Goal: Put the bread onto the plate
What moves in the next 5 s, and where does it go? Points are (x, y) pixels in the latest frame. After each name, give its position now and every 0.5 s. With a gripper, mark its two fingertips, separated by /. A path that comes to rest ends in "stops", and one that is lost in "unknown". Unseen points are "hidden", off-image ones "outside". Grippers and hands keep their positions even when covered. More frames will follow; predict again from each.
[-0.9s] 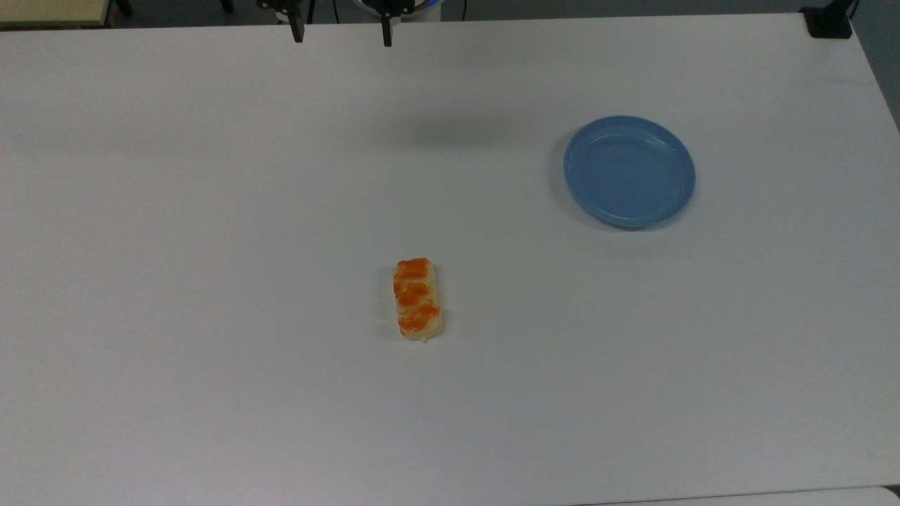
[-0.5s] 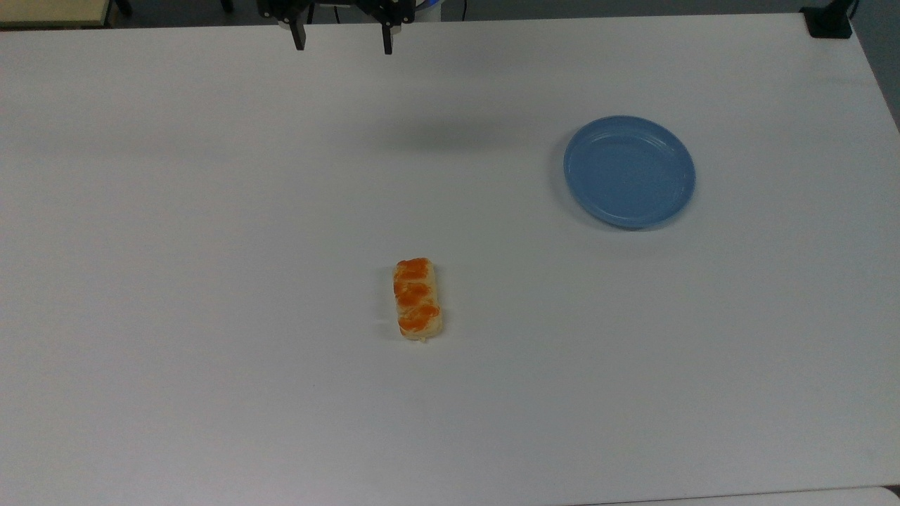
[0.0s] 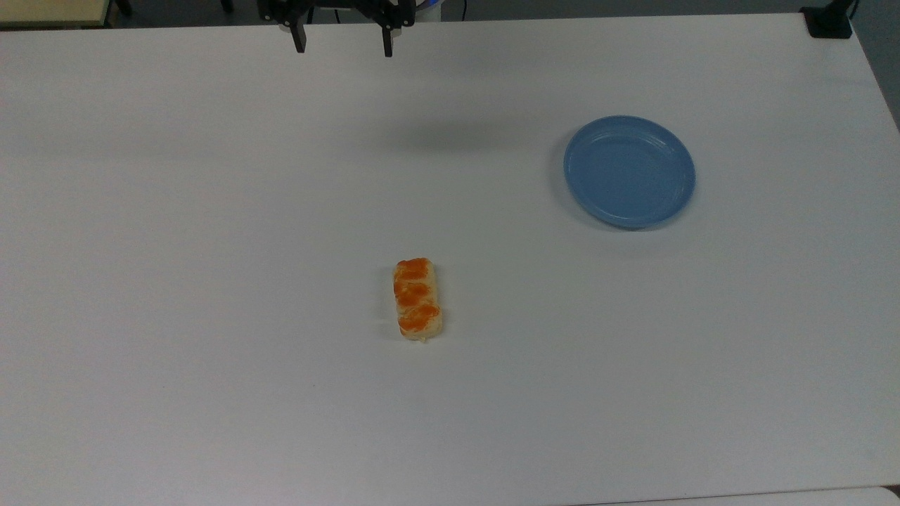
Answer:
golden bread roll: (418, 298) (418, 298) (418, 298) (418, 298) (418, 298) (418, 298) (418, 298) (418, 298) (423, 304) (495, 236) (582, 161)
gripper: (306, 49)/(385, 52) (314, 50)/(393, 52) (323, 48)/(402, 50) (327, 48)/(406, 50) (331, 86)/(408, 87) (352, 186)/(424, 185) (391, 246)/(457, 247) (397, 275)/(459, 280) (405, 286)/(439, 289) (450, 241)/(480, 242) (565, 142)/(596, 143)

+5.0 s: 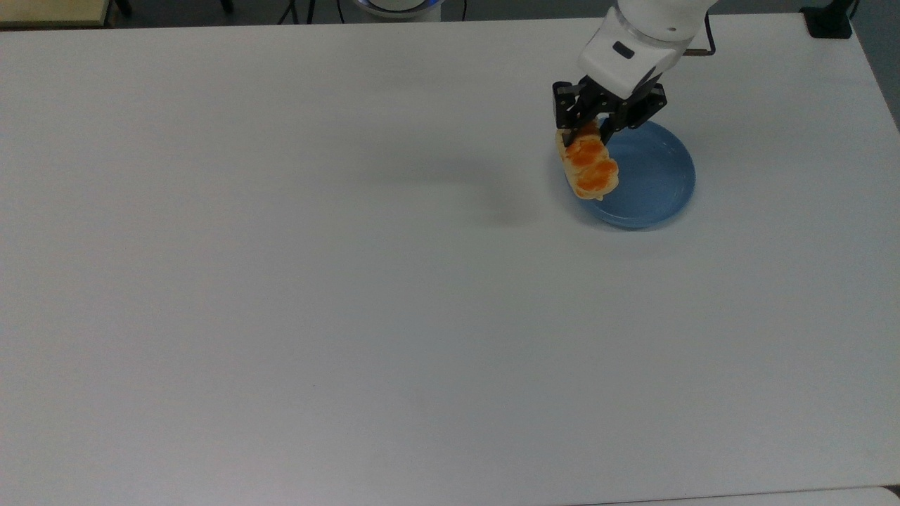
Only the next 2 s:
golden bread roll: (586, 159) (622, 161) (629, 171) stops
gripper: (568, 141)/(599, 141) (610, 139)/(637, 140) (617, 158)/(647, 160) (593, 129)/(648, 138) (493, 47)/(564, 62)

